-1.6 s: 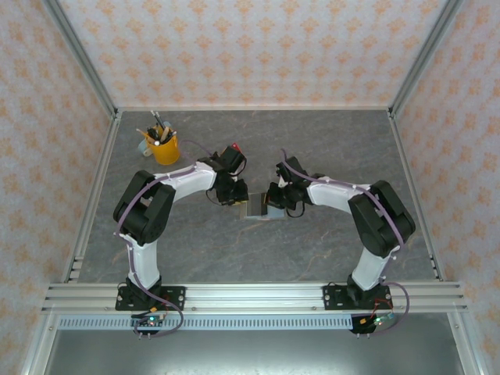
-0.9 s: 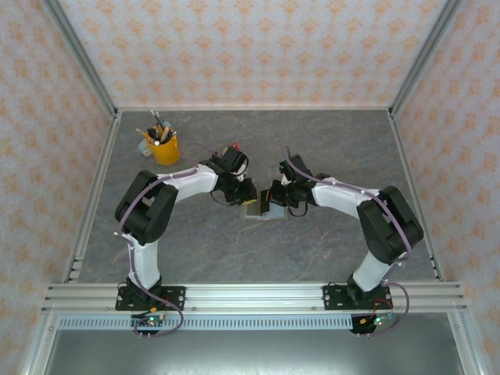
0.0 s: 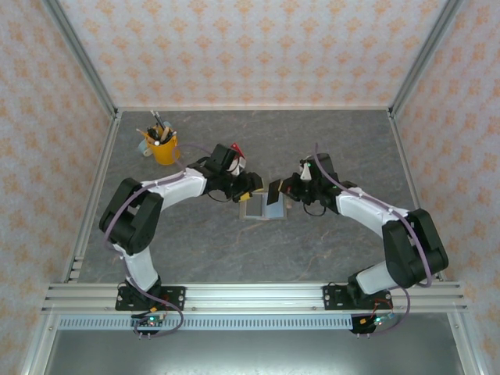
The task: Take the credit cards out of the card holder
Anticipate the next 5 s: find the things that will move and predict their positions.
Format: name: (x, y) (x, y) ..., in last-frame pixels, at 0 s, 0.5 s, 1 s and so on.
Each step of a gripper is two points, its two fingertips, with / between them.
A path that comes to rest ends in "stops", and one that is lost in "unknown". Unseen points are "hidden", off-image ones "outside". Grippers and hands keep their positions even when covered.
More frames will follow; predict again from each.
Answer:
black credit card: (274, 192) (267, 186) (261, 179) (239, 171) (219, 164) (218, 165) (217, 165) (218, 165) stops
robot's left gripper: (252, 195)/(262, 189) (261, 186)/(271, 175) (266, 177)/(266, 177) (231, 174)/(232, 174) (211, 159)/(211, 159) (217, 157)/(218, 157) (214, 155)/(216, 155) (216, 160)/(222, 157) (214, 157)/(221, 154) (217, 157)/(226, 154) (219, 159)/(222, 158)
robot's right gripper: (280, 189)/(280, 189) (275, 177)/(275, 177) (275, 179)/(276, 180) (283, 181)/(299, 192) (283, 179)/(303, 192) stops

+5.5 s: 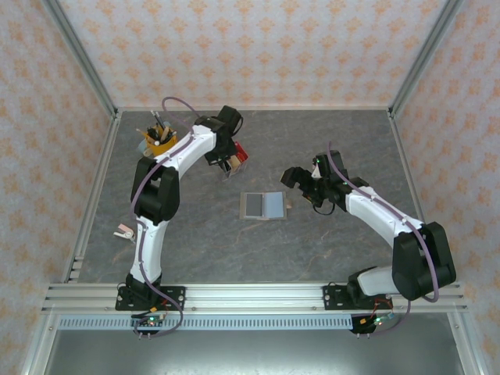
robot's left gripper: (221, 159)/(222, 158) (220, 159)/(224, 157) (215, 162)/(224, 158) (182, 178)/(205, 167) (187, 190)/(212, 177) (222, 199)/(235, 193) (243, 206)/(249, 204) (246, 206)/(251, 204) (248, 206)/(253, 204) stops
robot's right gripper: (284, 181)/(303, 194) (284, 181)/(303, 194) (281, 186)/(301, 197) (253, 201)/(272, 202) (259, 208)/(272, 208) (263, 208)/(271, 208) stops

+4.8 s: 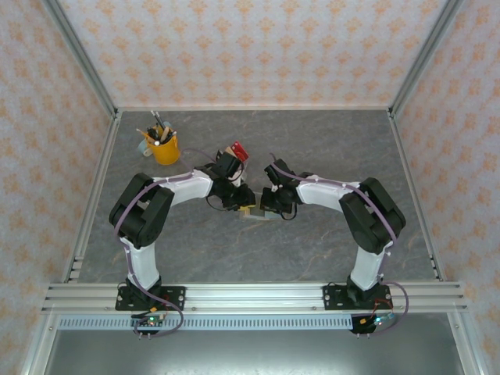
card holder with clear sleeves: (263, 205) (258, 205) (254, 206) (250, 206) stops
orange credit card: (253, 205) (248, 205) (245, 205) (241, 205) stops
robot's left gripper: (250, 207)/(255, 205) (249, 203)/(250, 203) (245, 203)/(254, 200) (255, 202)/(264, 198) (232, 192)/(240, 188) (241, 202)/(247, 199) (245, 202)/(249, 200) stops
robot's right gripper: (264, 208)/(267, 209) (264, 204)/(272, 207) (269, 193)/(279, 196) (275, 192)/(283, 194) (264, 198)/(269, 199) (261, 203)/(265, 204) stops

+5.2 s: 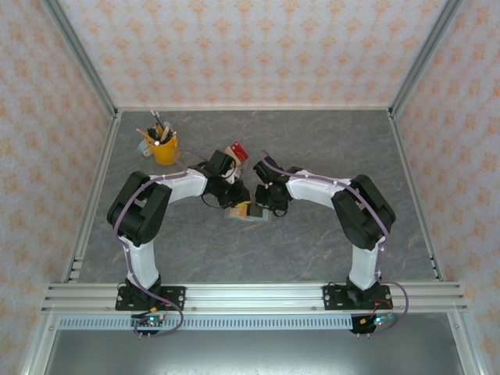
black credit card: (255, 205) (255, 205) (247, 204) (242, 203) (241, 204) (240, 196) (237, 179) (233, 161) (230, 157) (225, 158) (223, 159)
robot's left gripper: (248, 203)/(250, 202) (248, 202)/(248, 202) (236, 198)/(236, 198) (234, 199)/(235, 199) (234, 200)/(235, 200) (239, 202)/(242, 200) (237, 195)/(237, 195) (232, 162)/(232, 162) (226, 156)/(226, 155) (198, 179)/(212, 167) (177, 194)/(198, 178)
robot's right gripper: (262, 206)/(265, 207) (262, 206)/(265, 207) (263, 205)/(266, 206) (255, 199)/(259, 200) (249, 205)/(253, 207) (248, 205)/(252, 206) (249, 197)/(258, 200) (234, 161)/(242, 172) (233, 158)/(235, 162) (236, 156)/(236, 156) (229, 160)/(229, 160)

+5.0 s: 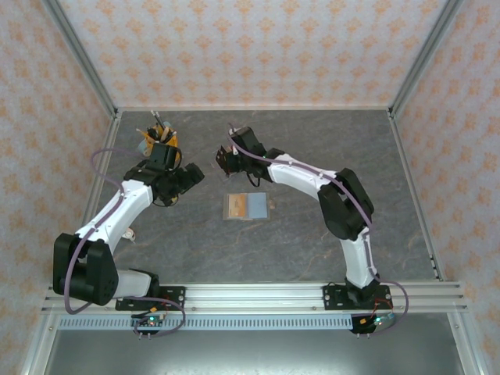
robot's left gripper: (177, 195)/(198, 178) (178, 197)/(200, 180) (181, 198)/(203, 182) (201, 202)/(222, 190) (220, 202)/(232, 195) (228, 202)/(233, 199) stops
robot's right gripper: (229, 160)/(229, 160) (225, 155)/(226, 154) (226, 160)/(234, 159) (243, 179)/(255, 180) (243, 199)/(247, 200) (246, 201)/(249, 202) (244, 202)/(247, 203) (244, 202)/(246, 204) (243, 202)/(245, 204) (246, 202)/(246, 203) (249, 203)/(250, 204)

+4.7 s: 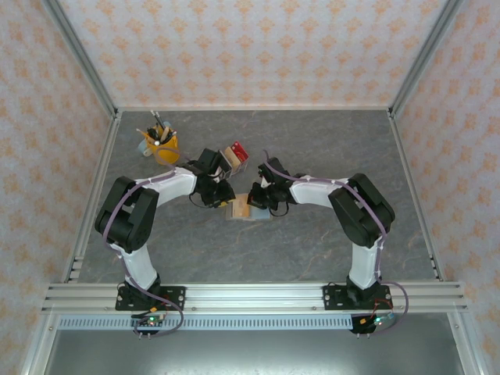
orange credit card: (241, 205) (241, 205) (241, 205) (241, 205) (244, 206) (247, 206) (250, 204) (253, 191) (257, 179) (249, 177) (238, 174)
robot's left gripper: (228, 203)/(233, 200) (232, 202)/(234, 201) (231, 203)/(234, 202) (231, 203)/(233, 202) (231, 204)/(233, 203) (230, 203)/(235, 201) (227, 198)/(236, 193) (223, 189)/(237, 179) (239, 185)/(249, 172) (249, 174)/(252, 169) (236, 176)/(236, 176)
robot's right gripper: (249, 203)/(249, 203) (249, 203)/(250, 204) (251, 201)/(251, 201) (248, 202)/(252, 204) (246, 204)/(249, 205) (249, 203)/(249, 203) (258, 201)/(258, 201) (267, 190)/(267, 190) (263, 178)/(263, 178) (259, 168)/(259, 168) (267, 174)/(279, 185)

